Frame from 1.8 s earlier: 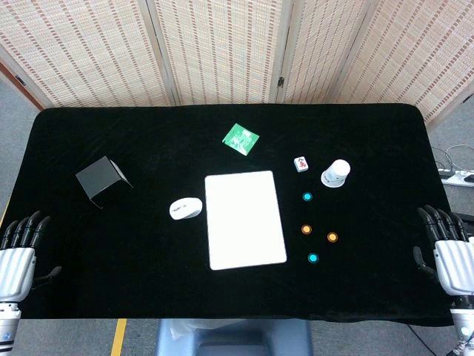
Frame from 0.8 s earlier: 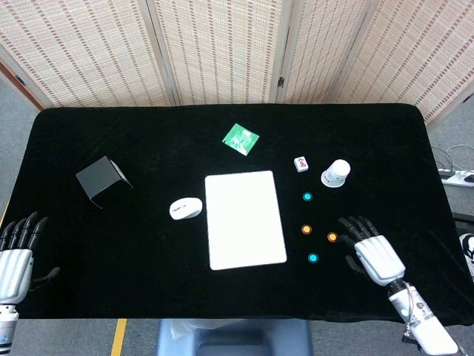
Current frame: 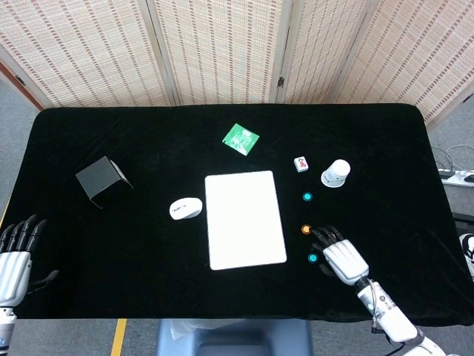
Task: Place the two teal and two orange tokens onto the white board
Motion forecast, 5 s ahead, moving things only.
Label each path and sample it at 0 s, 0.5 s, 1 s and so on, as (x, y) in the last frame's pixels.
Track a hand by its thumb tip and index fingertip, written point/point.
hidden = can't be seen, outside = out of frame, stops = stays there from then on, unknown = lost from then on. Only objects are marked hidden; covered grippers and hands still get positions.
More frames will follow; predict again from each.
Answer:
teal round token: (313, 258) (312, 257) (313, 257) (302, 252) (266, 249) (242, 250) (238, 250) stops
right robot hand: (320, 265)/(312, 245) (315, 263)/(309, 247) (315, 263)/(309, 248) (303, 258)/(296, 246) (268, 255)/(259, 245) (245, 255)/(228, 237) (265, 226)/(250, 204) (315, 202)/(309, 184) (310, 202)/(304, 188) stops

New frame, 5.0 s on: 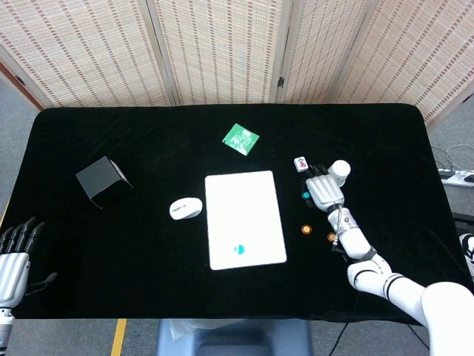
teal round token: (306, 195) (267, 225) (252, 245) stops
orange round token: (306, 230) hidden (306, 230) (306, 230) hidden hidden (306, 230) (307, 230) (289, 228) (256, 224) (237, 222)
right robot hand: (307, 200)/(303, 190) (270, 231)/(261, 221) (256, 250)/(245, 241) (257, 251)/(247, 243) (280, 236)/(269, 224) (299, 229)/(289, 216) (310, 235)/(301, 220) (310, 235)/(303, 223) (293, 233)/(285, 223) (259, 229)/(251, 220) (242, 227)/(230, 213)

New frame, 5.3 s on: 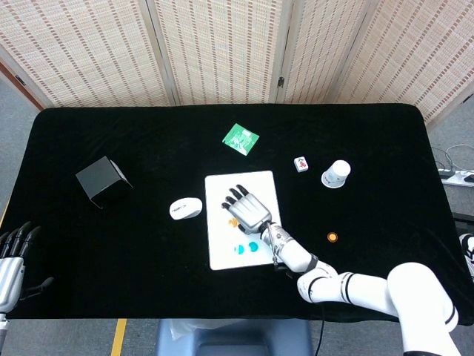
orange round token: (333, 237) hidden (333, 237) (333, 237) (333, 237) (332, 238) (314, 232) (272, 223) (252, 221) (248, 221) (247, 222)
left robot hand: (53, 279)/(40, 227) (57, 277)/(45, 225) (62, 275)/(52, 223) (64, 274)/(53, 222) (64, 274)/(53, 222) (64, 274)/(54, 222) (63, 274)/(53, 222) (59, 276)/(47, 225) stops
right robot hand: (239, 225)/(223, 207) (283, 217)/(273, 202) (327, 239)/(318, 222) (343, 243)/(336, 228) (337, 243)/(331, 229) (334, 243)/(330, 231) (317, 237)/(310, 226) (275, 229)/(267, 218) (255, 226)/(248, 216) (251, 225)/(242, 213) (270, 213)/(257, 189)

